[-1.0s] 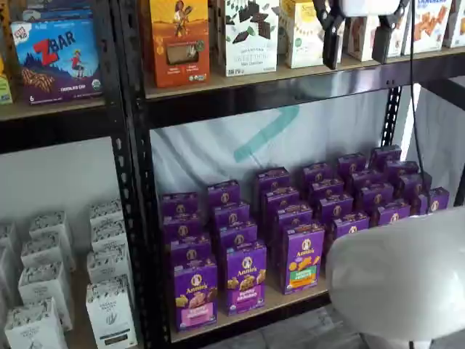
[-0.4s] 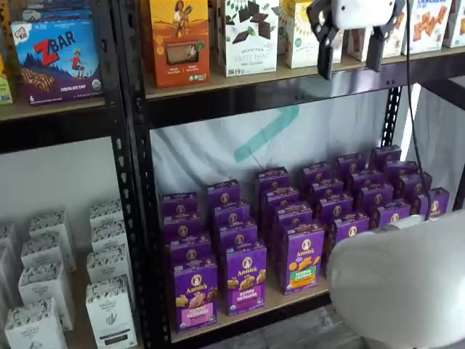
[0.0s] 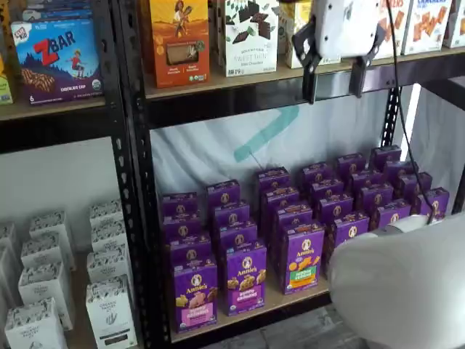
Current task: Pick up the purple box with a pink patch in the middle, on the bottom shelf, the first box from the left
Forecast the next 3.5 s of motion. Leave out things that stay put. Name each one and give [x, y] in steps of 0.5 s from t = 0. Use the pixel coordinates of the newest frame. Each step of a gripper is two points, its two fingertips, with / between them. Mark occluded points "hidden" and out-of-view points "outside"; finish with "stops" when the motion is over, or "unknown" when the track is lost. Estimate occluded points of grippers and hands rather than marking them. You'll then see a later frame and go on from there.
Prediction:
robot gripper: [310, 103]/[356, 97] [294, 152]/[339, 146] [280, 209]/[320, 201] [267, 242]/[305, 233] [252, 263]/[291, 253] [238, 283]/[277, 274] [226, 295]/[263, 286] [218, 293]/[251, 284]

